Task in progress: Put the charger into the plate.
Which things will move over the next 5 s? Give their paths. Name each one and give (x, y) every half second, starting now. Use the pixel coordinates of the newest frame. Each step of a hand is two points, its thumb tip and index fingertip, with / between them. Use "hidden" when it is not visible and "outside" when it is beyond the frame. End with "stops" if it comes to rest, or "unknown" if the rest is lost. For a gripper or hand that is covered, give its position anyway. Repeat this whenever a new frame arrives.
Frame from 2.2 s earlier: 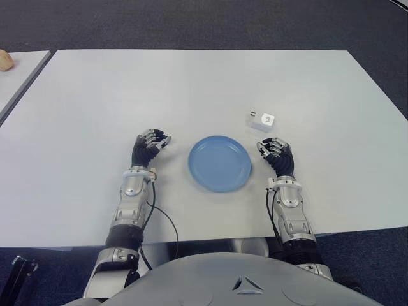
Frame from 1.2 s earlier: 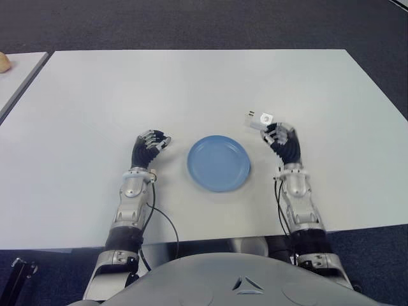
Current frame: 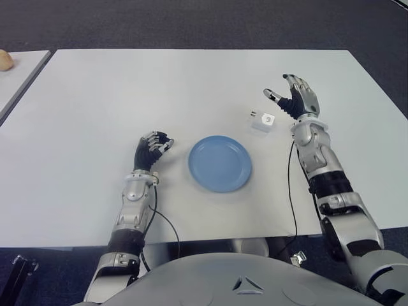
white charger: (262, 122) (262, 122) (262, 122) (262, 122) (261, 122) (260, 123) (260, 123) (260, 125) (261, 129) (259, 136) (258, 138)
hand on the right: (265, 91)/(283, 76) (262, 98)/(278, 87) (255, 115)/(269, 104) (251, 124)/(265, 113) (250, 126)/(264, 114) (250, 128)/(264, 114) (249, 131)/(265, 113) (249, 131)/(265, 113) (250, 131)/(266, 120) (250, 129)/(264, 122) (253, 126)/(265, 122)

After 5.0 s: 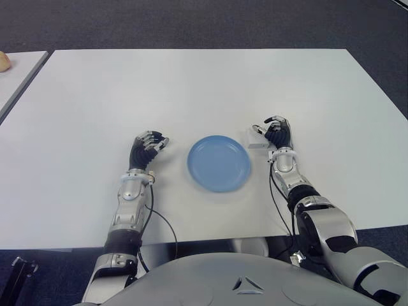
hand on the right: (253, 126)/(265, 122) (255, 121)/(266, 116) (252, 117)/(265, 108) (247, 108)/(277, 89) (247, 117)/(276, 104) (247, 126)/(274, 118) (251, 132)/(278, 128) (256, 134)/(282, 131) (258, 131)/(283, 129) (253, 132)/(278, 129) (247, 133)/(274, 128)

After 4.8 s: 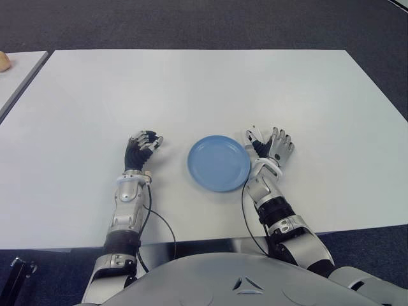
white charger: (254, 138) (253, 137) (252, 137) (252, 137) (254, 136) (256, 135) (258, 135) (259, 135) (259, 134) (258, 131) (259, 129)
hand on the left: (161, 137)/(156, 133) (161, 137)/(155, 133) (160, 137)/(154, 133) (159, 137)/(154, 133) (157, 137)/(151, 133) (155, 137)/(149, 134) (153, 137)/(147, 134) stops
hand on the right: (248, 132)/(275, 128) (246, 134)/(272, 128) (244, 136)/(269, 129) (242, 138)/(266, 130) (247, 140)/(272, 131) (252, 142)/(278, 132) (256, 143)/(283, 133) (257, 142)/(284, 133) (259, 142)/(285, 132) (258, 134)/(279, 123) (255, 123)/(272, 112)

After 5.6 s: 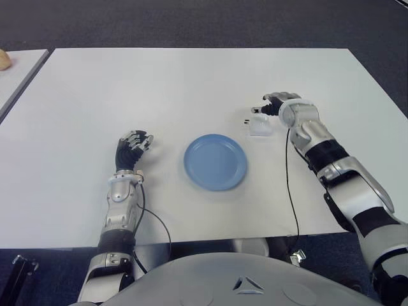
white charger: (259, 126) (259, 126) (259, 126) (259, 126) (258, 128) (257, 130) (257, 130) (257, 130) (257, 131) (258, 134) (258, 135)
hand on the left: (152, 136)/(147, 133) (152, 136)/(147, 133) (153, 135)/(147, 133) (153, 135)/(148, 133) (151, 137)/(146, 134) (150, 139)/(144, 136) (148, 142)/(143, 138) (147, 144)/(142, 141) (147, 143)/(142, 140) stops
hand on the right: (252, 110)/(263, 98) (253, 112)/(262, 98) (254, 113)/(260, 99) (256, 114)/(258, 99) (252, 130)/(255, 114) (249, 136)/(252, 120) (248, 136)/(252, 120) (248, 136)/(251, 119) (249, 142)/(251, 122) (249, 145)/(248, 123) (250, 145)/(248, 123)

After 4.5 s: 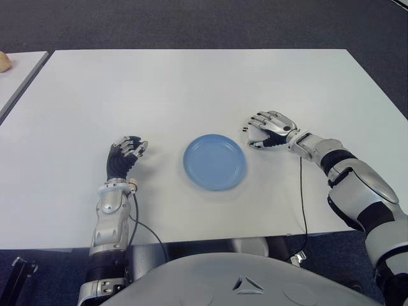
white charger: (258, 134) (258, 135) (258, 136) (259, 136) (260, 137) (258, 135) (251, 122) (243, 105) (219, 113) (211, 137) (214, 153)
hand on the right: (249, 145)/(248, 123) (250, 145)/(248, 123) (251, 146)/(248, 124) (254, 149)/(254, 125) (254, 149)/(257, 125) (250, 143)/(255, 123) (243, 131)/(248, 110) (234, 115)/(240, 89) (214, 127)/(215, 95) (209, 153)/(204, 121) (213, 168)/(204, 137)

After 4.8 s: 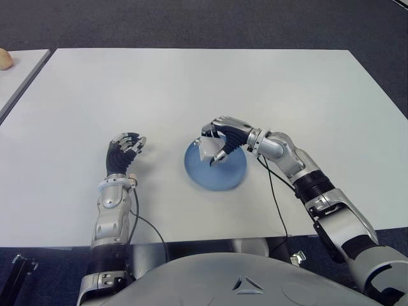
white charger: (211, 149) (218, 159) (219, 159) (220, 159) (221, 160) (221, 165) stops
hand on the right: (211, 164)/(202, 133) (215, 174)/(207, 143) (217, 174)/(204, 142) (219, 174)/(201, 141) (219, 171)/(198, 139) (213, 162)/(196, 134) (206, 149)/(191, 122) (206, 119)/(195, 85) (214, 104)/(214, 63) (229, 112)/(242, 76) (237, 123)/(249, 103)

